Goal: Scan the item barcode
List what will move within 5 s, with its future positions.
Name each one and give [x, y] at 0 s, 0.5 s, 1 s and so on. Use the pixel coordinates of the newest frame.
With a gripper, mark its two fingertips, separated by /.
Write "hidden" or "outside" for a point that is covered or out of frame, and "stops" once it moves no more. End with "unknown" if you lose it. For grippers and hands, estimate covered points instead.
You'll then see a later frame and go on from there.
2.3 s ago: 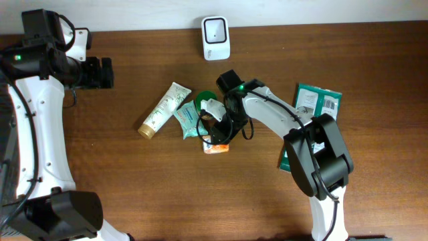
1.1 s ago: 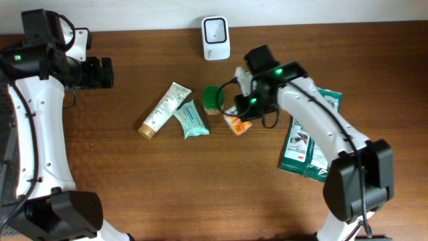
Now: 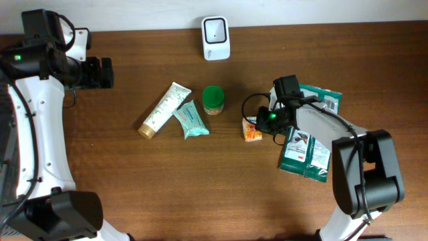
small orange packet: [252, 129] [247, 133] [248, 118] [252, 94] hidden hidden hidden hidden [315, 131] stops
robot's right gripper: [258, 127]/[258, 127] [264, 111]/[271, 114] [248, 137]/[248, 137] [254, 100]/[254, 100] [226, 27]/[226, 27] [225, 19]/[225, 18] [279, 62]/[279, 62] [289, 105]/[317, 107] [198, 87]/[227, 86] [214, 105]/[228, 95] [214, 127]/[222, 101]

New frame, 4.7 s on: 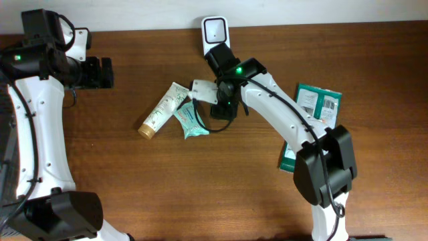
green-lidded jar: hidden [215, 120] [214, 119] [221, 113] [229, 110] [224, 87] [218, 64] hidden hidden [235, 93] [293, 88]
robot's right gripper: [217, 116]/[219, 98] [209, 113]/[224, 88] [212, 128]/[216, 105] [213, 108]/[236, 98] [223, 112]/[236, 104] [223, 111]/[234, 104] [235, 50]/[237, 53] [211, 31]/[221, 21] [217, 20]/[221, 7] [232, 94]/[240, 83] [279, 87]/[308, 85]

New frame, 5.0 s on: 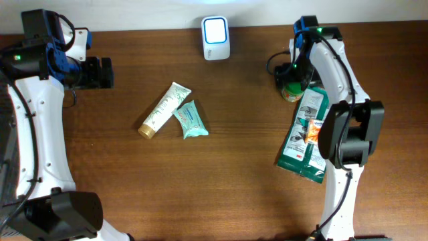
light teal pouch: [191, 120] [196, 123] [202, 127] [208, 123] [214, 117] [220, 112] [212, 121] [205, 131] [197, 141] [203, 136] [209, 134]
robot's right gripper: [279, 87]/[308, 85] [194, 118]/[205, 115] [194, 127]/[194, 127] [192, 136]/[206, 120] [211, 127]/[211, 126] [216, 115]/[216, 115] [207, 121]/[208, 120] [210, 131]/[211, 130] [193, 138]/[195, 137] [190, 133]/[190, 133] [219, 109]/[219, 109]

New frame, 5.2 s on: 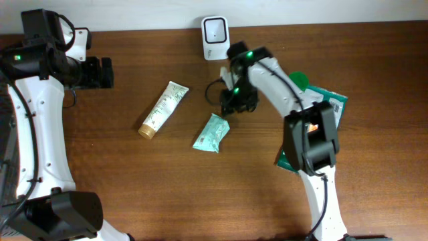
light teal pouch: [211, 133] [211, 136] [229, 93] hidden hidden hidden hidden hidden [285, 127] stops
robot's right gripper: [224, 116]/[235, 113] [216, 131]/[223, 129] [225, 85]/[226, 85] [242, 36]/[242, 36] outside [215, 2]/[215, 1] [223, 8]/[223, 7] [243, 90]/[243, 90] [285, 113]/[300, 111] [143, 104]/[163, 96] [156, 103]/[174, 97]

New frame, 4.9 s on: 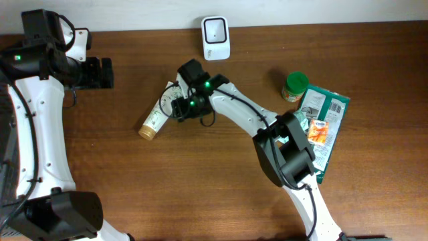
white tube with gold cap: [163, 110] [188, 117] [210, 116] [219, 117] [222, 116] [231, 113] [232, 115] [234, 116] [232, 118] [229, 118] [224, 115]
robot's right gripper: [174, 118]/[190, 113] [144, 119]/[165, 115] [224, 106]/[248, 103] [209, 129]/[230, 125] [212, 128]/[215, 128] [246, 118]/[246, 117] [207, 122]/[222, 111] [226, 114]/[236, 111] [228, 118]/[238, 111] [234, 107]/[250, 102] [199, 146]/[213, 139]

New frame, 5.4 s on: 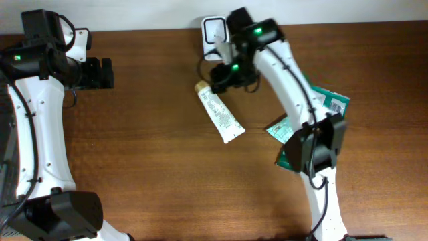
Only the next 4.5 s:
white tube with gold cap: [219, 112] [215, 113] [219, 94] [216, 98] [202, 119] [212, 95] [239, 45] [231, 37] [232, 43] [269, 112]
robot's right gripper: [210, 93]/[229, 87] [213, 122]/[222, 120] [225, 109]/[226, 109] [228, 93]/[229, 92] [200, 131]/[205, 127] [211, 100]/[211, 100] [234, 52]/[235, 51] [242, 42]/[242, 42] [232, 44]/[232, 43] [270, 126]/[270, 126]

